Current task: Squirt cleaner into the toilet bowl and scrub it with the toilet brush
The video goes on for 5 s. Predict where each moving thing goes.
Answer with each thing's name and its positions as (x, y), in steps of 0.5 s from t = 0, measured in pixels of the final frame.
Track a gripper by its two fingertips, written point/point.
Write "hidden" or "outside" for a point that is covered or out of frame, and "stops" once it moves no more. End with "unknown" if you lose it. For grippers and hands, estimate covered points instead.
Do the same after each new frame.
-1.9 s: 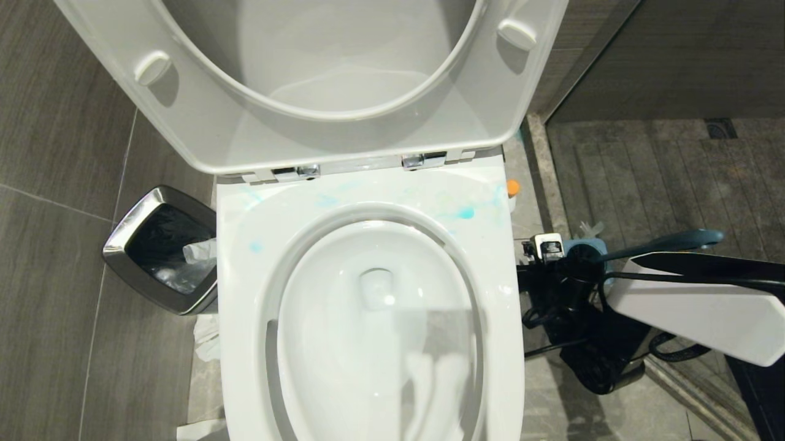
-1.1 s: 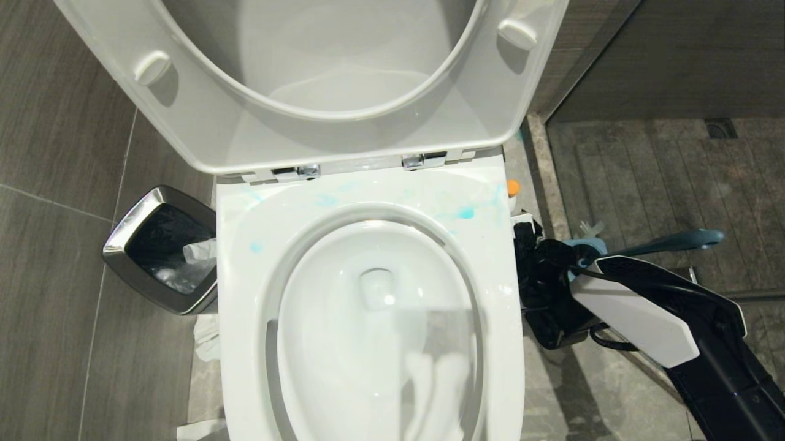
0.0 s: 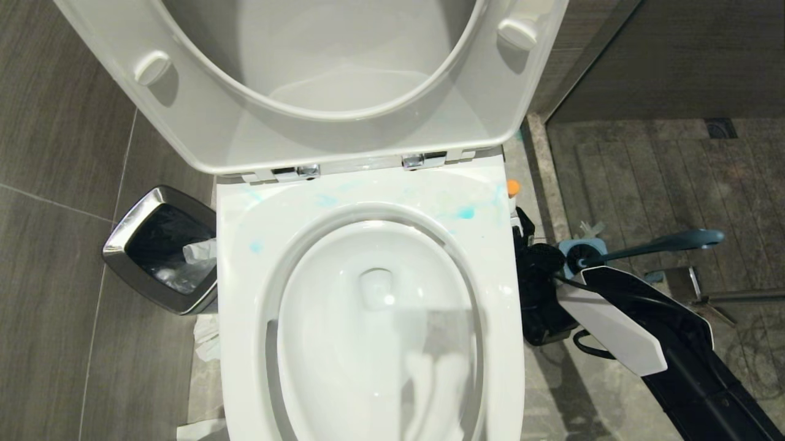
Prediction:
white cleaner bottle with orange cap: (494, 222) (494, 222) (494, 222) (495, 222) (496, 222) (499, 220) (512, 210) (557, 187) (665, 185) (735, 196) (762, 211)
robot's right gripper: (473, 220)/(517, 210) (473, 212)/(517, 203) (473, 213)/(517, 203) (473, 208)/(518, 199) (484, 206)/(507, 201) (488, 210)/(509, 205) (502, 198)/(526, 191) (547, 181)/(578, 172) (652, 181)/(700, 169) (762, 174)/outside outside

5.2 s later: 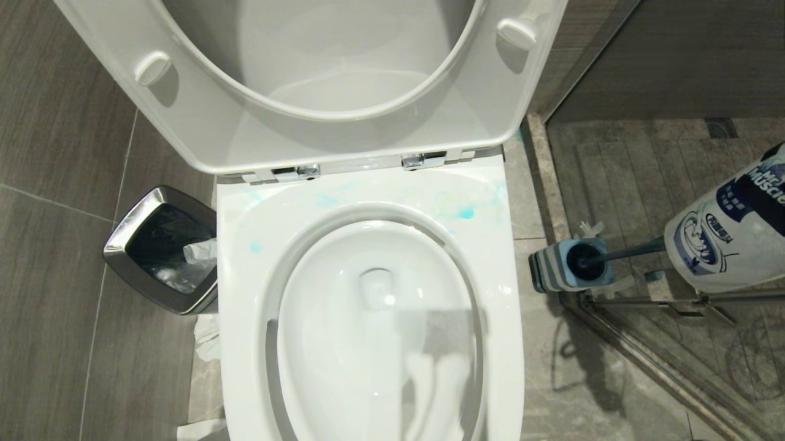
white cleaner bottle with orange cap: (762, 213) (755, 212) (754, 211) (728, 196) (702, 181) (672, 167) (594, 170) (535, 165) (525, 172) (531, 161) (527, 123)
robot's right gripper: outside outside outside (784, 187)/outside (725, 188)/(777, 169) (650, 163)/(700, 140) (574, 179)/(612, 144) (526, 176)/(548, 138) (505, 182)/(514, 144) (510, 183)/(505, 148) (503, 152)/(489, 119)

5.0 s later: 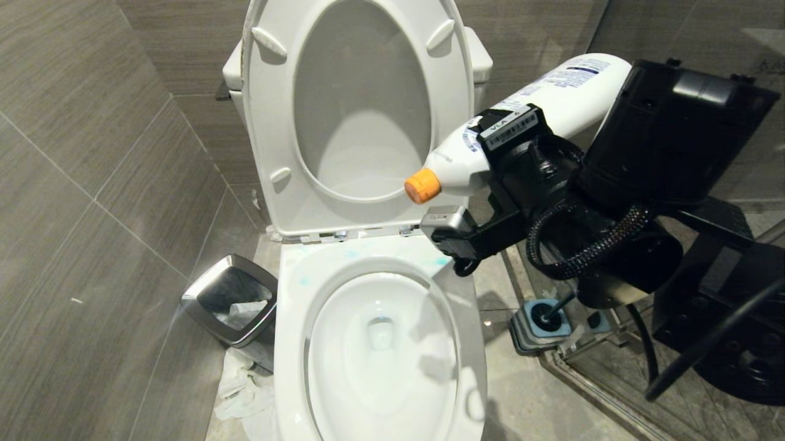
white cleaner bottle with orange cap: (527, 123) (511, 98) (502, 81) (495, 76) (488, 80) (486, 81) (483, 83) (480, 96) (491, 101) (522, 76) (553, 52)
robot's right gripper: (503, 152)/(489, 119) (474, 137)/(452, 106) (469, 130)/(444, 101) (463, 130)/(438, 102) (458, 131)/(431, 102) (456, 131)/(429, 102) (454, 132)/(428, 104) (452, 135)/(428, 104) (459, 141)/(449, 102) (478, 126)/(494, 82) (517, 86)/(553, 39)

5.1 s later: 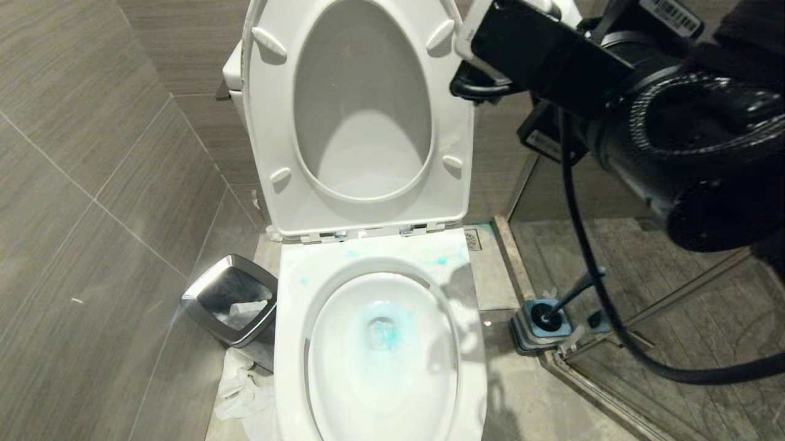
white cleaner bottle with orange cap: (562, 45) (621, 67) (634, 85) (645, 92) (640, 101) (633, 118) (626, 137) (610, 151) (586, 162) (578, 175) (570, 182)
robot's right gripper: (543, 77)/(581, 27) (595, 75)/(634, 19) (620, 58)/(672, 32) (647, 63)/(697, 53) (641, 77)/(689, 70) (620, 79)/(661, 76) (617, 112)/(652, 108) (604, 138)/(636, 134) (573, 155)/(602, 149) (568, 166)/(596, 160) (562, 169)/(590, 163)

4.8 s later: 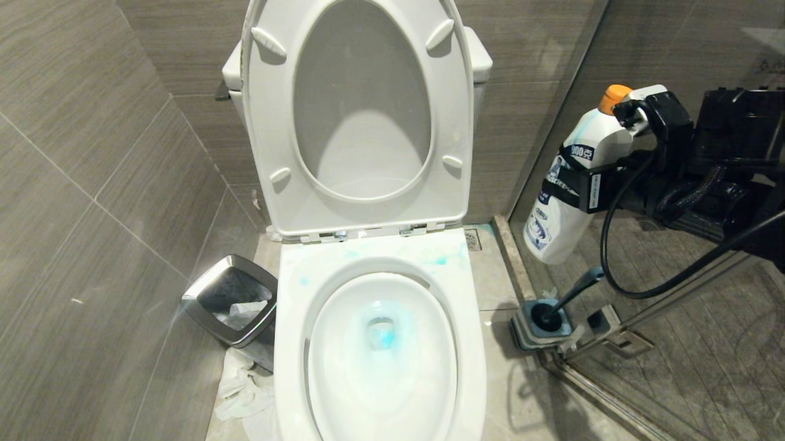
white cleaner bottle with orange cap: (577, 180) (561, 185) (552, 186) (546, 184) (534, 181) (528, 184) (528, 182) (533, 176) (542, 151) stops
robot's right gripper: (567, 170)/(594, 164) (551, 171)/(577, 166) (543, 180)/(568, 174) (535, 176)/(559, 169) (525, 173)/(549, 166) (518, 178)/(541, 171) (518, 174)/(540, 167) (518, 171)/(541, 164) (519, 143)/(543, 136) (518, 130)/(543, 123) (517, 135)/(541, 127)

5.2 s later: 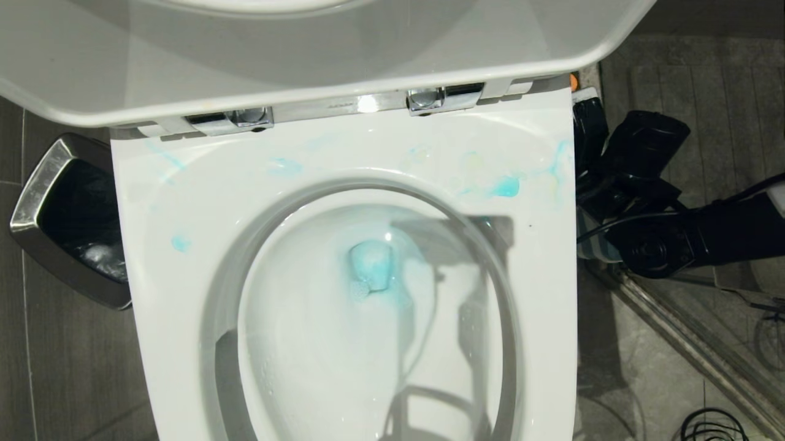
robot's right gripper: (515, 136)/(539, 129) (509, 145)/(541, 135) (502, 156)/(549, 141) (521, 217)/(575, 195) (570, 295)/(631, 275) (616, 350)/(650, 336) (677, 320)/(678, 320) (663, 304)/(681, 300) (650, 287)/(708, 278) (662, 243)/(742, 232) (657, 218)/(743, 203)

